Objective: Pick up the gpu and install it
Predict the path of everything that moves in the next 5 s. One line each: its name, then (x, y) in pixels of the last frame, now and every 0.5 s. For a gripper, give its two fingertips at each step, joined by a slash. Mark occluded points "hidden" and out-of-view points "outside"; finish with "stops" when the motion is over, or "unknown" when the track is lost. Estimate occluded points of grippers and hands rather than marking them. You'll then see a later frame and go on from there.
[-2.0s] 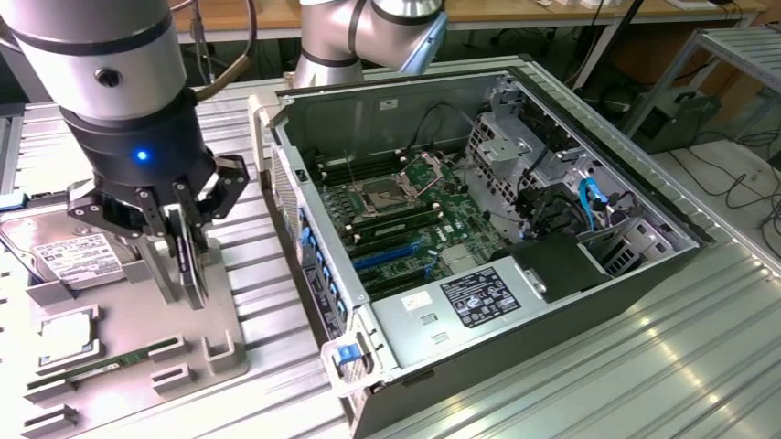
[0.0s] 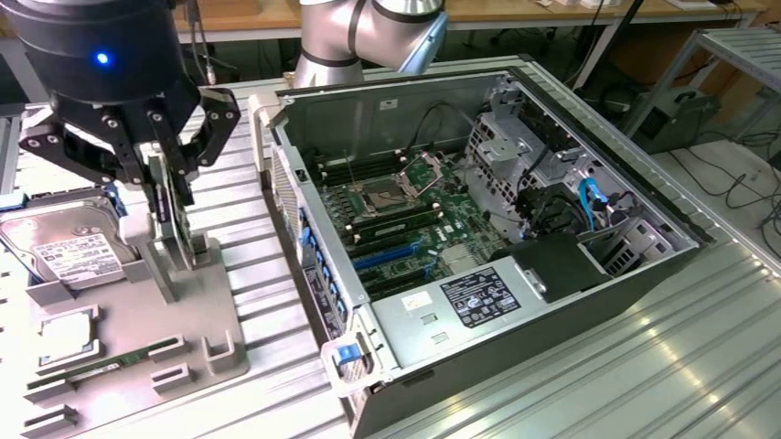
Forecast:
graphics card: (173, 211) (169, 202) (165, 192) (174, 187) (185, 183) (197, 179) (209, 175) (224, 172) (239, 169) (253, 167) (268, 165)
gripper: (184, 199)/(161, 204) (179, 184)/(155, 189) (178, 175)/(153, 180) (179, 175)/(155, 180) (193, 173)/(169, 177) (203, 171)/(180, 175) (218, 168)/(195, 173) (233, 165)/(211, 170) (244, 163)/(222, 167) (260, 160)/(239, 164) (274, 158)/(253, 162)

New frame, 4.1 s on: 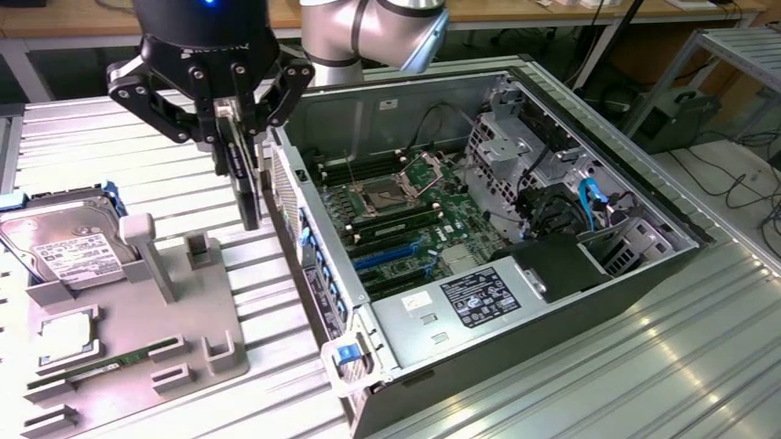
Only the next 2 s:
graphics card: (242, 168) (256, 167) (271, 165) (286, 163) (300, 162)
gripper: (247, 163)/(225, 167) (263, 160)/(242, 164) (276, 157)/(255, 161) (288, 155)/(268, 159) (302, 153)/(282, 157)

